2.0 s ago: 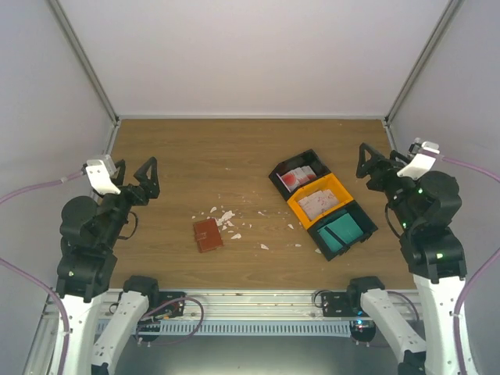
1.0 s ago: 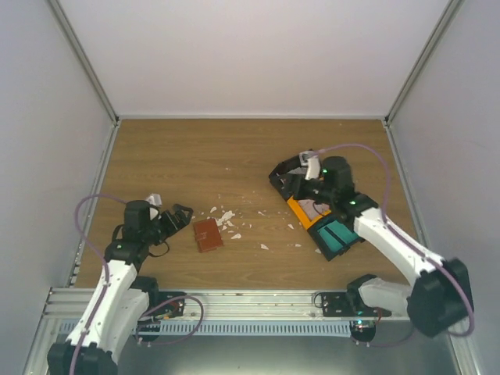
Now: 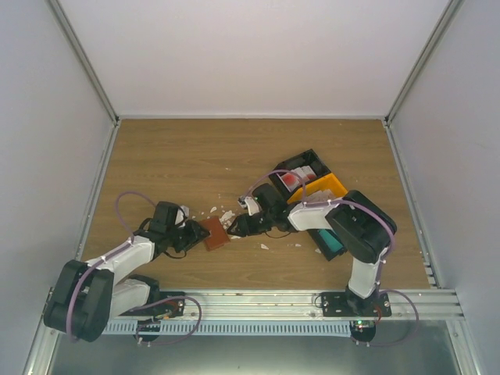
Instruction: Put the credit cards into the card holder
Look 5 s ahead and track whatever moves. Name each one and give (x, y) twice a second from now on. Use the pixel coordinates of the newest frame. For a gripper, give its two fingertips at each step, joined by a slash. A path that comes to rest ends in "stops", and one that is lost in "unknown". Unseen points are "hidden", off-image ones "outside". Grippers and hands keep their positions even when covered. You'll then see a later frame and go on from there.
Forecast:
brown leather card holder: (214, 233) (222, 227) (229, 215) (238, 198) hidden hidden (255, 227) (249, 226) (242, 221) stops
robot's left gripper: (202, 238)/(209, 233) (214, 231)/(215, 230) (222, 211)/(223, 211) (227, 201)/(231, 200) (204, 206)/(222, 199) (201, 212)/(220, 205) (218, 229)/(232, 222) (229, 235)/(240, 229) (233, 228)/(241, 225) stops
robot's right gripper: (228, 232)/(236, 231) (227, 230)/(234, 230) (239, 209)/(248, 207) (242, 203)/(242, 203) (262, 211)/(264, 211) (237, 235)/(255, 228) (265, 228)/(276, 226) (257, 234)/(262, 233) (249, 230)/(253, 230) (249, 226)/(258, 224) (240, 219)/(254, 216)

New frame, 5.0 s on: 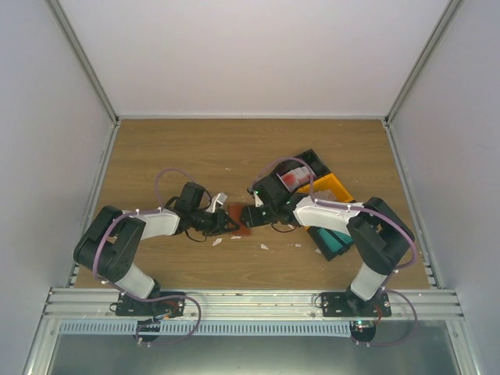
brown leather card holder: (239, 220) (239, 219) (239, 219) (239, 220) (234, 220) (227, 221) (233, 221) (234, 221) (241, 220) (247, 220) (255, 219)
robot's left gripper: (237, 228)/(238, 228) (237, 227)/(238, 227) (237, 228)/(238, 227) (230, 229)/(240, 225) (216, 223)/(232, 217) (211, 215)/(224, 210) (221, 224)/(229, 221) (223, 225)/(230, 222) (240, 217)/(244, 215) (243, 215)/(247, 213) (241, 220)/(245, 218)
robot's right gripper: (241, 219)/(255, 216) (258, 217)/(266, 216) (251, 218)/(258, 218) (254, 217)/(254, 217) (247, 213)/(248, 213) (244, 210)/(245, 210) (258, 212)/(259, 212) (261, 213)/(268, 212) (249, 201)/(253, 199) (248, 207)/(251, 205) (253, 213)/(259, 211)

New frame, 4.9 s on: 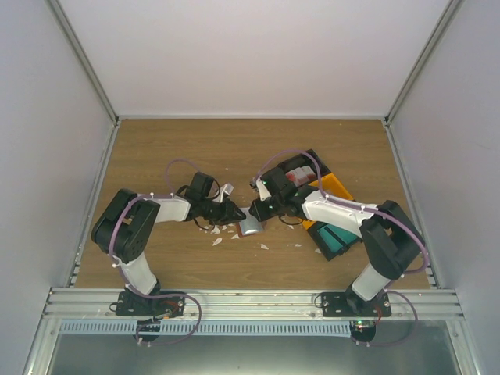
brown leather card holder: (252, 220) (262, 217) (261, 218) (253, 221) (249, 224) (247, 228) (246, 234) (248, 236) stops
robot's left gripper: (241, 219)/(245, 217) (240, 220)/(246, 218) (242, 219)/(248, 216) (239, 221)/(245, 218) (231, 224)/(237, 221) (233, 226)/(239, 223) (241, 225)/(246, 222) (244, 228)/(250, 224) (257, 232)/(262, 229) (259, 226)/(263, 225) (248, 220)/(255, 219)
robot's right gripper: (250, 212)/(254, 210) (255, 219)/(267, 215) (255, 220)/(265, 216) (255, 219)/(255, 219) (250, 224)/(250, 224) (249, 224)/(249, 224) (245, 231)/(247, 231) (248, 231)/(253, 231) (260, 221)/(265, 220) (259, 233)/(260, 233) (259, 233)/(266, 232)

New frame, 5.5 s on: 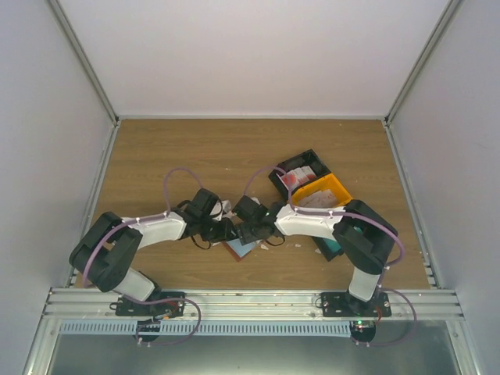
brown leather card holder: (247, 238) (246, 238) (246, 237) (250, 229) (251, 224) stops
robot's left gripper: (233, 236)/(239, 235) (223, 234)/(232, 233) (223, 251)/(230, 247) (228, 237)/(232, 235) (226, 220)/(232, 218) (237, 217)/(244, 215) (247, 219)/(254, 218) (250, 221)/(257, 219) stops
robot's right gripper: (242, 236)/(262, 228) (241, 236)/(263, 230) (241, 234)/(261, 230) (244, 229)/(264, 227) (244, 221)/(262, 217) (275, 196)/(291, 192) (275, 180)/(291, 176) (271, 186)/(283, 182) (271, 186)/(280, 183) (273, 184)/(279, 183) (277, 181)/(277, 180)

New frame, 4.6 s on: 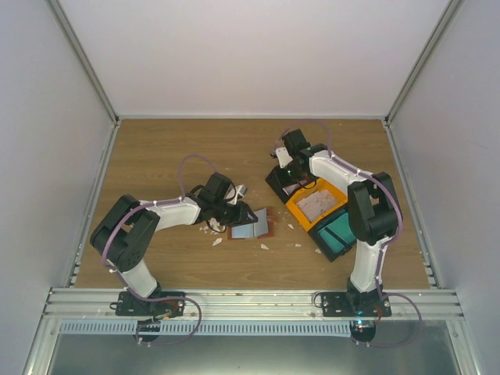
white credit card with red circles: (286, 183) (283, 181) (284, 173) (274, 178) (260, 196) (259, 194) (259, 195) (258, 224) stops
robot's left gripper: (251, 221)/(257, 220) (251, 222)/(258, 220) (249, 221)/(258, 219) (246, 201)/(259, 200) (254, 197)/(257, 197) (254, 198)/(254, 198) (242, 197)/(250, 195) (229, 225)/(236, 222) (228, 229)/(233, 227) stops
robot's right gripper: (274, 184)/(279, 182) (278, 180)/(278, 180) (288, 162)/(288, 162) (277, 174)/(277, 174) (264, 189)/(264, 189) (263, 195)/(264, 194) (263, 198)/(263, 197) (260, 228)/(260, 229) stops

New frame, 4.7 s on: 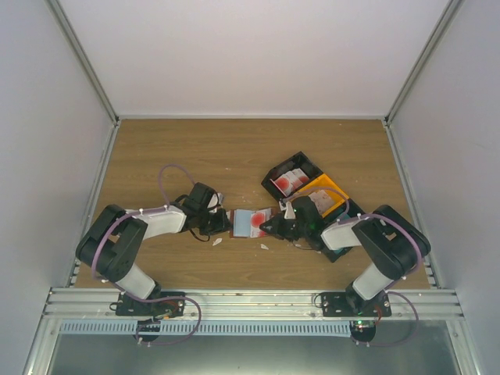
white credit card with red circles: (259, 223) (262, 222) (257, 222) (254, 222) (252, 222) stops
robot's right gripper: (261, 227)/(261, 227) (262, 226)/(263, 226) (258, 224)/(259, 224) (256, 224)/(256, 225) (253, 225)/(254, 226) (253, 221)/(261, 224) (249, 220)/(259, 221) (248, 221)/(258, 221) (245, 221)/(255, 220) (263, 213)/(274, 213) (267, 224)/(275, 223)

